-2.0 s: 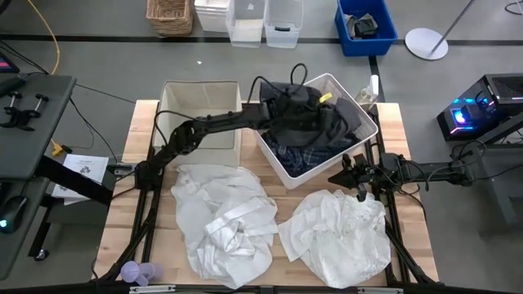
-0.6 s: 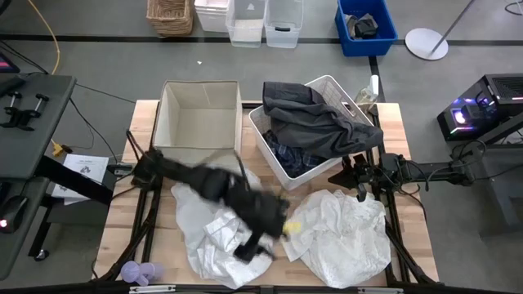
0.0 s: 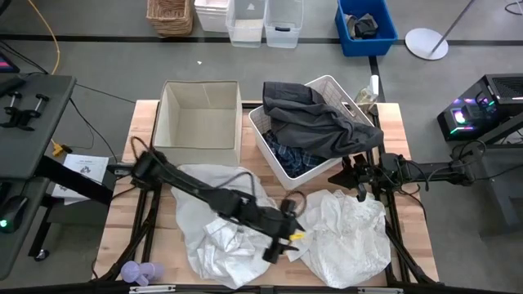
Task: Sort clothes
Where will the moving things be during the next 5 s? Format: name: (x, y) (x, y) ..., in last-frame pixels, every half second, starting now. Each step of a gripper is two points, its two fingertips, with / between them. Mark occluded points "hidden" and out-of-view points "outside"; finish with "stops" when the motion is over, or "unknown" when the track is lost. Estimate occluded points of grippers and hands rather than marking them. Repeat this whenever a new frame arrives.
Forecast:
small white cloth: (309, 224) (309, 224) (310, 224) (294, 168) (217, 96) (203, 97) (211, 118) (214, 129) (217, 131) stops
left gripper: (299, 250)/(306, 230) (312, 244)/(316, 230) (311, 232)/(312, 228) (274, 170)/(276, 165) (201, 89)/(200, 85) (199, 91)/(197, 87) (207, 108)/(203, 100) (220, 133)/(214, 116) (248, 173)/(246, 155) (275, 222)/(280, 204) (283, 259)/(292, 241)

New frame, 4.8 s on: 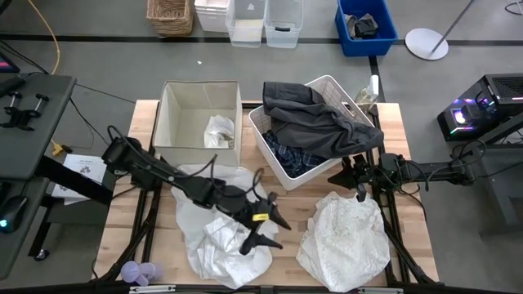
white patterned garment: (346, 242) (346, 242) (346, 242) (346, 242) (331, 239) (301, 210) (253, 144) (241, 127) (230, 109) (200, 111) (203, 118)
left gripper: (283, 247)/(292, 229) (283, 276)/(293, 259) (299, 251)/(305, 234) (300, 251)/(305, 238) (297, 234)/(300, 226) (267, 178)/(268, 175) (206, 77)/(205, 73) (217, 71)/(216, 68) (228, 65)/(226, 62) (202, 66)/(200, 63) (203, 95)/(199, 90)

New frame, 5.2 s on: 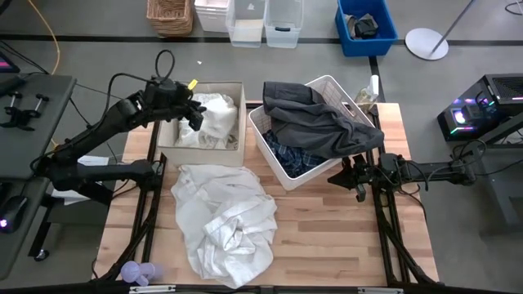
large white shirt: (226, 222) (226, 222) (226, 222) (226, 222) (228, 210) (228, 150) (216, 95) (180, 74) (229, 92) (196, 98) (206, 115)
left gripper: (206, 109)/(202, 104) (203, 165)/(203, 154) (203, 219)/(207, 205) (219, 230)/(221, 216) (222, 218)/(224, 214) (203, 150)/(203, 146) (181, 86)/(179, 82) (166, 48)/(163, 45) (206, 71)/(204, 68) (191, 91)/(188, 88) (203, 129)/(201, 122)

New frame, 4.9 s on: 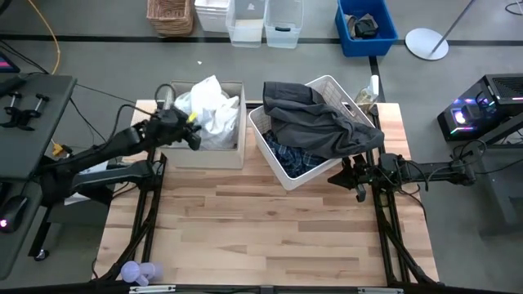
left gripper: (202, 128)/(200, 124) (206, 130)/(202, 113) (198, 133)/(192, 121) (188, 161)/(194, 150) (195, 182)/(202, 170) (204, 188)/(210, 177) (210, 180)/(213, 169) stops

